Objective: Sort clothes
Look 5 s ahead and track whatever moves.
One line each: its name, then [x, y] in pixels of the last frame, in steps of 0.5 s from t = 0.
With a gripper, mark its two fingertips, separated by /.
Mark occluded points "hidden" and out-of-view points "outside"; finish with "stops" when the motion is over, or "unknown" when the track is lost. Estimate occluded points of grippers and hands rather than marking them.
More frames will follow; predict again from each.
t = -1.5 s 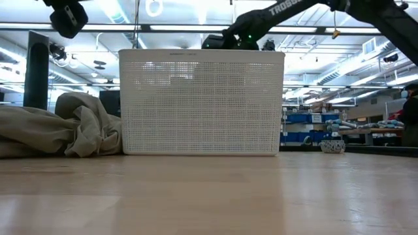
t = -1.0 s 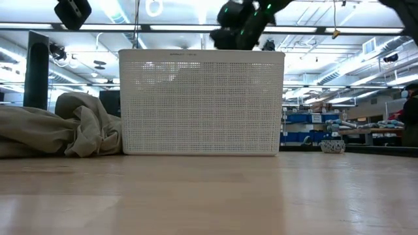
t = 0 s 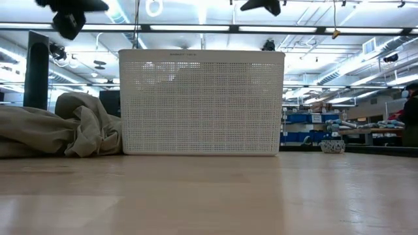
khaki garment: [61, 128] [61, 128] [61, 128] [61, 128] [58, 130] [55, 116] [52, 91] [56, 127] stops
robot's left gripper: [108, 6]/[108, 6] [84, 67]/[84, 67] [72, 98]/[72, 98] [63, 122]/[63, 122] [34, 152]/[34, 152] [36, 102]/[36, 102] [105, 38]/[105, 38] [73, 64]/[73, 64] [76, 31]/[76, 31] [59, 49]/[69, 42] [48, 62]/[63, 56]
robot's right gripper: outside/[242, 10] outside/[247, 8] outside/[250, 10] outside outside outside outside outside outside outside outside

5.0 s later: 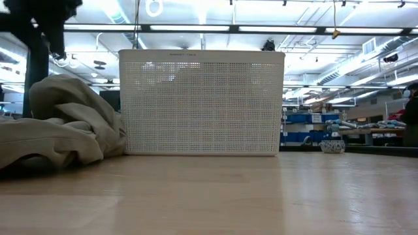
khaki garment: [56, 127] [56, 131] [56, 135] [57, 118] [59, 95] [63, 74] [104, 53] [149, 28] [180, 9] [183, 26] [186, 44]
robot's left gripper: [48, 62]/[63, 56] [57, 95]/[72, 88] [76, 130]/[86, 127] [94, 109]/[94, 109] [111, 34]/[111, 34] outside outside outside outside outside [194, 5]/[194, 5]
robot's right gripper: outside outside outside outside [284, 7]/[284, 16] [277, 58]/[278, 64] [284, 97]/[284, 98] [292, 105]/[292, 106] [285, 94]/[285, 94] [288, 91]/[288, 92] [286, 90]/[286, 90]

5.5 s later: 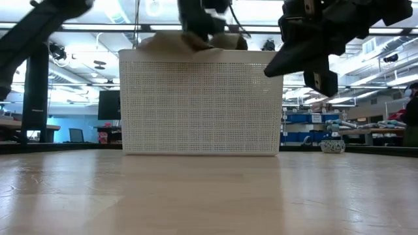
white perforated basket: [202, 102] [204, 103] [204, 103] [204, 103] [204, 103] [204, 103] [203, 102] [201, 101] [199, 101] [177, 98] [170, 103]
khaki garment: [191, 64] [204, 65] [208, 67] [206, 65] [205, 65] [205, 65] [204, 65] [203, 65] [201, 65] [182, 63] [173, 67]
robot's left gripper: [199, 70]/[199, 70] [232, 90]/[232, 90] [236, 102]/[236, 102] [219, 64]/[220, 63] [202, 41]/[206, 35] [180, 29]/[180, 27] [173, 35]/[173, 35] [173, 92]/[173, 92] [167, 92]/[167, 92] [171, 67]/[171, 67] [160, 50]/[160, 50]
robot's right gripper: [269, 76]/[269, 76] [262, 51]/[262, 51] outside outside outside [259, 2]/[259, 2] [226, 25]/[226, 25] [218, 91]/[218, 91] [218, 99]/[218, 99] [232, 53]/[232, 53] [228, 51]/[228, 51]

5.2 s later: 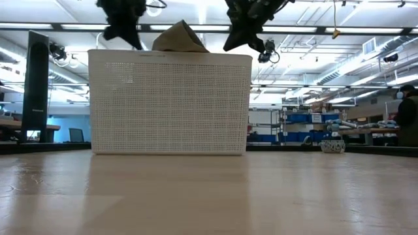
white perforated basket: [170, 103] [181, 103] [193, 104] [209, 104] stops
khaki garment: [173, 67] [185, 68] [197, 69] [213, 69] stops
robot's left gripper: [142, 50]/[142, 50] [106, 60]/[106, 60] [128, 81]/[128, 81] [147, 84]/[147, 84] [136, 73]/[136, 73] [121, 27]/[122, 26] [124, 2]/[124, 2] outside outside outside [114, 19]/[114, 18]
robot's right gripper: [226, 49]/[226, 49] [221, 43]/[221, 43] [219, 39]/[219, 39] [229, 43]/[229, 43] [235, 22]/[235, 22] [245, 4]/[245, 5] [282, 17]/[282, 18] [282, 3]/[282, 4] outside outside [308, 55]/[308, 56]

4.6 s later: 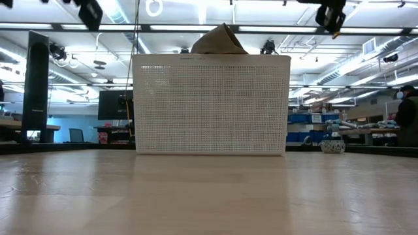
robot's left gripper: outside [115, 27]/[114, 27] [112, 49]/[112, 49] [113, 48]/[113, 48] [104, 50]/[103, 50] stops
robot's right gripper: [298, 0]/[298, 1] [310, 67]/[310, 67] [315, 85]/[315, 85] [322, 75]/[322, 75] [329, 64]/[329, 65] [339, 62]/[338, 62] [334, 51]/[334, 51] [329, 65]/[329, 65] [325, 68]/[325, 69] stops

